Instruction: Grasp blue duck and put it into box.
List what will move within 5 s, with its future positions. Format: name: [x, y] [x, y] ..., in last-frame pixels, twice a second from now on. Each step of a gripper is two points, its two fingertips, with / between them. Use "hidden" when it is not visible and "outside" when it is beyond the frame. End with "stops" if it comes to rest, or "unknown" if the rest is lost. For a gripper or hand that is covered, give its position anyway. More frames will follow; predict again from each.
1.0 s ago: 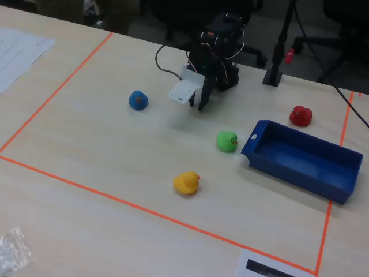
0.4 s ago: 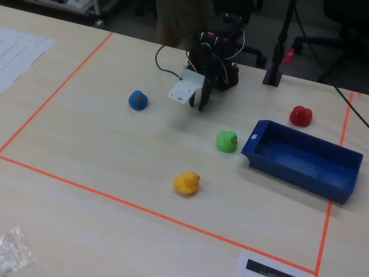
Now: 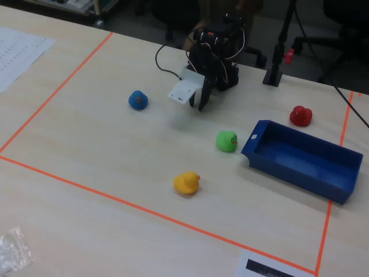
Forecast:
blue rubber duck: [138, 100] [138, 100] [138, 100] [138, 100] [138, 100] [137, 98] [135, 95] [171, 94] [234, 106] [254, 129] [275, 152]
black robot gripper: [192, 107]/[200, 110] [192, 107]/[199, 109] [165, 88]/[173, 95] [137, 70]/[146, 83] [130, 79]/[138, 94] [128, 85]/[134, 98] [129, 89]/[134, 97] [166, 95]/[171, 99] [219, 101]/[225, 104] [214, 107]/[221, 109] [209, 113]/[216, 113]

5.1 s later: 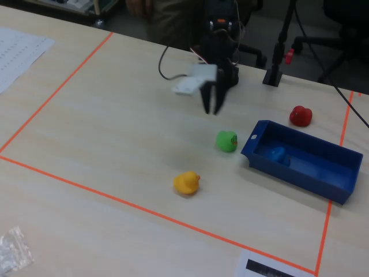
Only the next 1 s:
black robot gripper: [208, 114]/[215, 114] [195, 108]/[200, 109] [199, 110]/[204, 111]

